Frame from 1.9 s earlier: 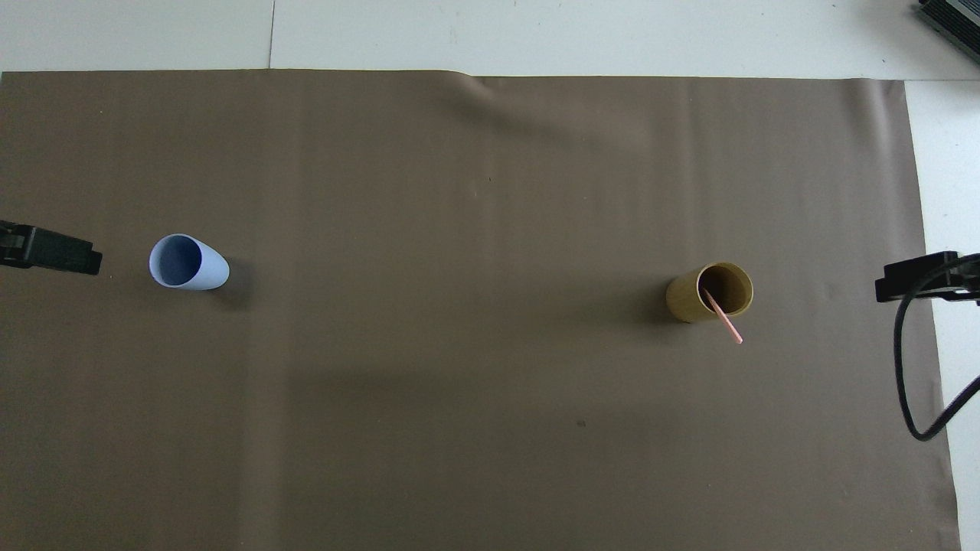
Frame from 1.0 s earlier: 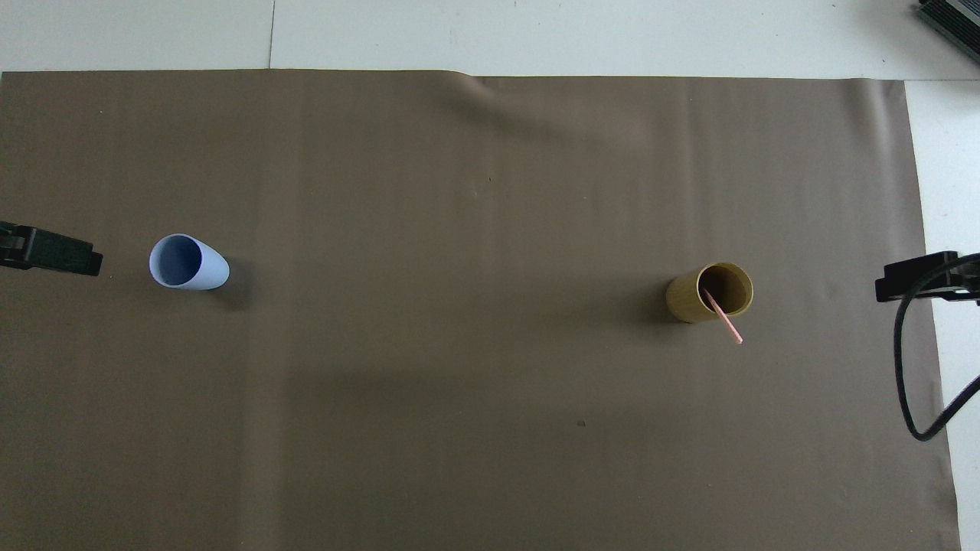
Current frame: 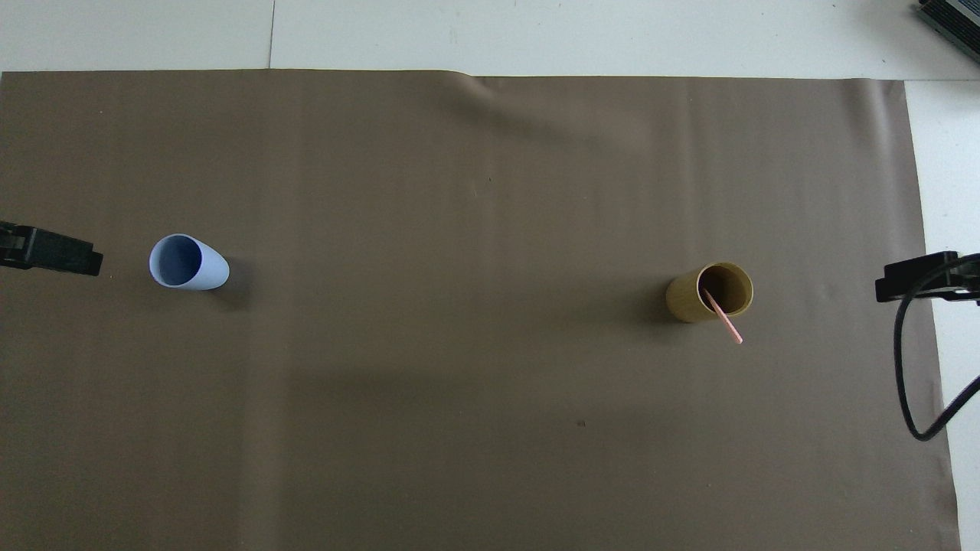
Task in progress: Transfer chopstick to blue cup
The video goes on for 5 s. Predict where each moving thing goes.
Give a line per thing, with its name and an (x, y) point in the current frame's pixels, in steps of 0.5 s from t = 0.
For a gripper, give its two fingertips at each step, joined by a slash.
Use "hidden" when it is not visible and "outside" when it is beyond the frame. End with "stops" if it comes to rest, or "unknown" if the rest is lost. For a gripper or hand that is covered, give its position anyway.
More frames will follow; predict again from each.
robot's left gripper: (93, 261)/(4, 249) (93, 261)/(4, 249) (93, 261)/(4, 249) (94, 261)/(5, 249) (94, 252)/(5, 239) (131, 242)/(50, 231) (148, 232)/(78, 228) (156, 234)/(93, 231) (180, 245)/(126, 246) (188, 248)/(141, 248) (193, 252)/(164, 252)
robot's right gripper: (978, 294)/(883, 291) (978, 294)/(883, 291) (978, 294)/(883, 291) (978, 294)/(883, 291) (978, 294)/(883, 291) (978, 294)/(883, 291) (975, 293)/(881, 290) (931, 298)/(840, 284) (850, 314)/(774, 302) (775, 316)/(709, 304) (752, 329)/(710, 322)

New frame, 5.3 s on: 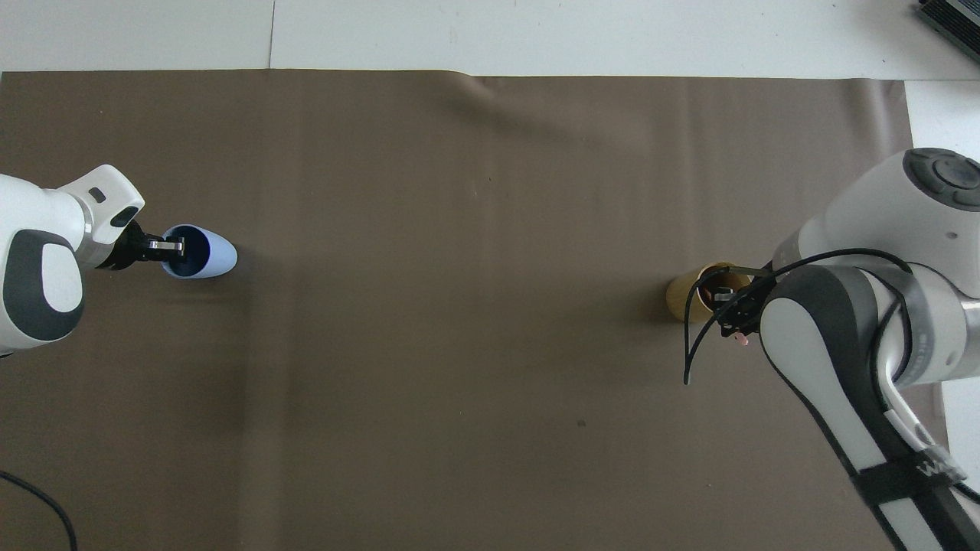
blue cup: (199, 253) (211, 244) (348, 258) (439, 286) (473, 297) stops
pink chopstick: (724, 315) (735, 314) (767, 320) (766, 337) (722, 340) (679, 345) (620, 339) (517, 331) (476, 325) (463, 334) (470, 340)
robot's left gripper: (181, 252)/(177, 252) (191, 242)/(188, 241) (326, 256)/(324, 256) (418, 287)/(416, 287) (453, 301)/(450, 301) (475, 289)/(435, 292) (404, 253)/(339, 254) (232, 223)/(156, 210) (134, 231)/(47, 214) (124, 240)/(38, 225) (117, 241)/(31, 227)
robot's right gripper: (735, 331)/(722, 328) (743, 329)/(738, 328) (787, 345)/(781, 344) (785, 354)/(778, 353) (735, 365)/(729, 364) (696, 372)/(690, 370) (633, 368)/(627, 365) (515, 355)/(510, 351) (464, 345)/(459, 341) (456, 359)/(451, 355) (463, 366)/(457, 361)

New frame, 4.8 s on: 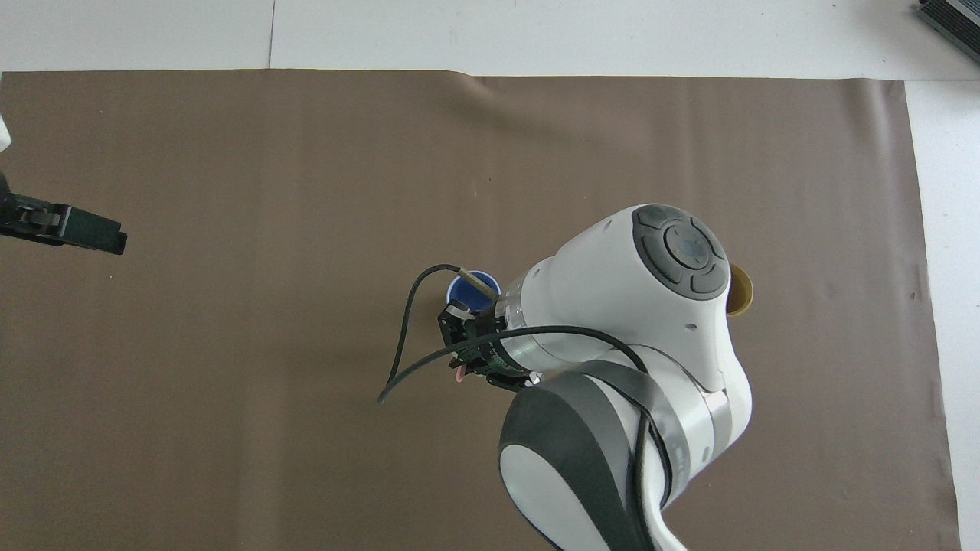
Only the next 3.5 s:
pink chopstick: (467, 340) (468, 335) (452, 318) stops
robot's right gripper: (462, 366)/(457, 362) (485, 368)/(449, 337) (568, 319)/(501, 287) (731, 294)/(650, 273) (903, 288)/(818, 268) (975, 303)/(888, 285) outside/(897, 278) outside/(891, 277)

